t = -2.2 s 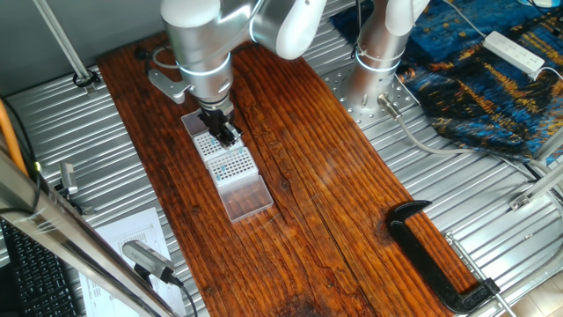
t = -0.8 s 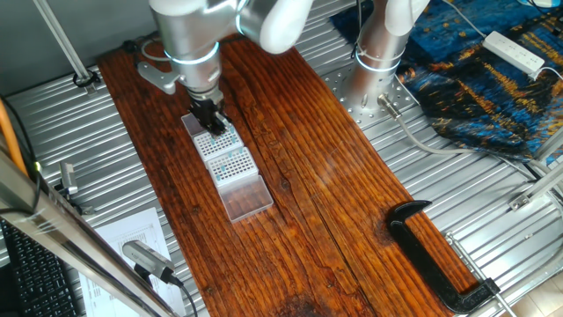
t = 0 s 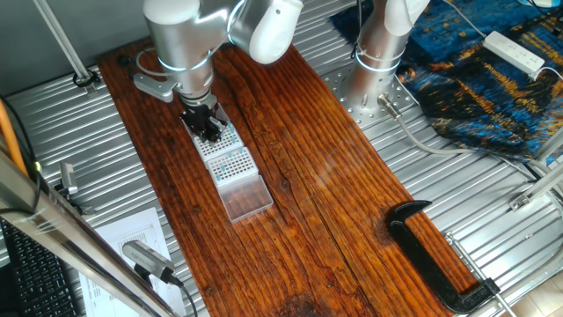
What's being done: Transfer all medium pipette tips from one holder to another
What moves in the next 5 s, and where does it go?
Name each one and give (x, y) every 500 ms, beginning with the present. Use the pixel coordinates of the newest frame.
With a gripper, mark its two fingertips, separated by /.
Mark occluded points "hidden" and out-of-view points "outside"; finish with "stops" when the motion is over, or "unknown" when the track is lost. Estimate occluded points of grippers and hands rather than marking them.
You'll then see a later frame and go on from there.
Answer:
blue pipette tip: (212, 141) (212, 141) (212, 141) (212, 141) (212, 141) (212, 141) (211, 139) (208, 138) (205, 143) (202, 149) (204, 153)
gripper: (211, 144)/(206, 142) (212, 144)/(206, 142) (215, 144)/(209, 141) (214, 143)/(208, 140) (214, 142)/(208, 140) (212, 141)/(210, 141) (211, 138)/(209, 138) (206, 133)/(205, 133) (196, 135)/(194, 134) (198, 145)/(196, 145) (202, 149)/(201, 148)

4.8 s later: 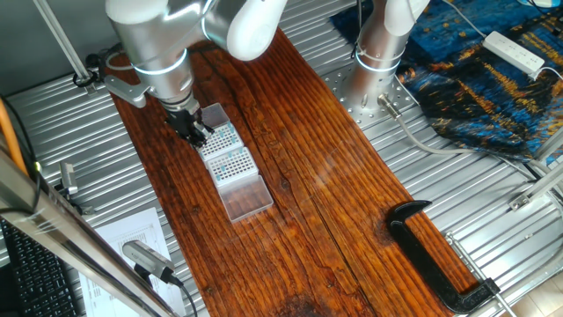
blue pipette tip: (201, 152) (209, 153) (214, 154) (216, 154) (216, 154) (216, 155) (217, 158) stops
gripper: (199, 149)/(197, 148) (206, 148)/(205, 147) (210, 151)/(209, 150) (212, 149)/(210, 148) (212, 149)/(211, 148) (213, 151)/(211, 150) (214, 152)/(210, 149) (214, 150)/(208, 147) (207, 133)/(201, 131) stops

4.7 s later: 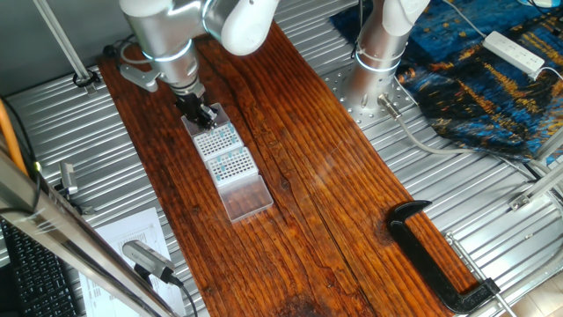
blue pipette tip: (216, 133) (216, 133) (217, 133) (218, 133) (217, 132) (210, 126) (209, 126) (221, 139) (230, 146) stops
gripper: (208, 132)/(202, 130) (210, 134)/(204, 131) (215, 133)/(209, 130) (214, 133)/(209, 131) (212, 131)/(211, 130) (209, 123)/(207, 123) (206, 117)/(204, 116) (218, 132)/(216, 131) (228, 143)/(226, 142) (231, 142)/(229, 141) (233, 141)/(231, 140)

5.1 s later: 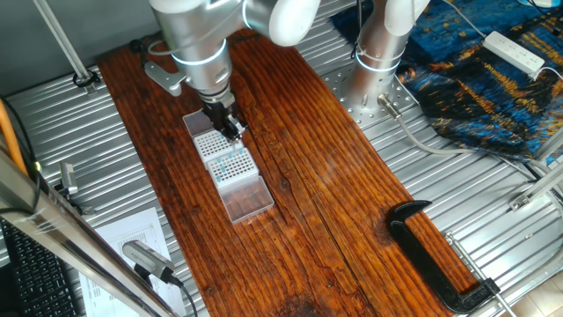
blue pipette tip: (234, 146) (234, 147) (234, 147) (235, 148) (240, 148) (247, 149) (254, 149) (256, 150) (253, 150) stops
gripper: (233, 142)/(231, 141) (233, 142)/(231, 141) (233, 142)/(231, 141) (232, 143)/(231, 141) (234, 144)/(233, 143) (241, 143)/(239, 142) (251, 144)/(249, 143) (249, 146)/(248, 144) stops

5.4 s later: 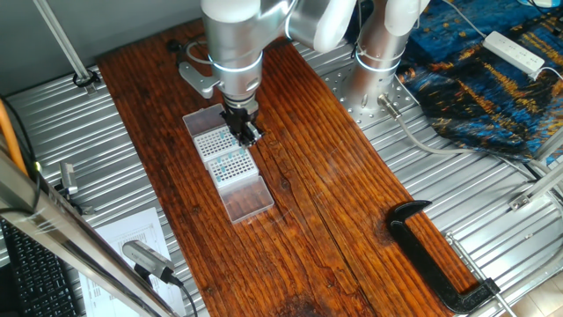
gripper: (244, 147)/(243, 146) (244, 147)/(243, 146) (245, 149)/(243, 148) (245, 150)/(243, 149) (246, 151)/(241, 146) (239, 137)/(234, 133) (234, 129)/(228, 126) stops

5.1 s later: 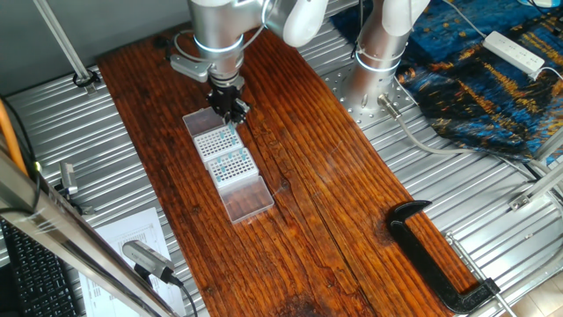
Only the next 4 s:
blue pipette tip: (231, 129) (231, 129) (229, 125) (229, 126) (229, 129) (231, 135) (239, 152) (240, 156) (242, 158)
gripper: (234, 126)/(228, 124) (233, 127)/(228, 124) (230, 124)/(228, 123) (224, 115)/(222, 114) (222, 114)/(220, 113) (230, 133)/(228, 132) (238, 149)/(236, 148) (242, 152)/(240, 151) (242, 155)/(241, 154)

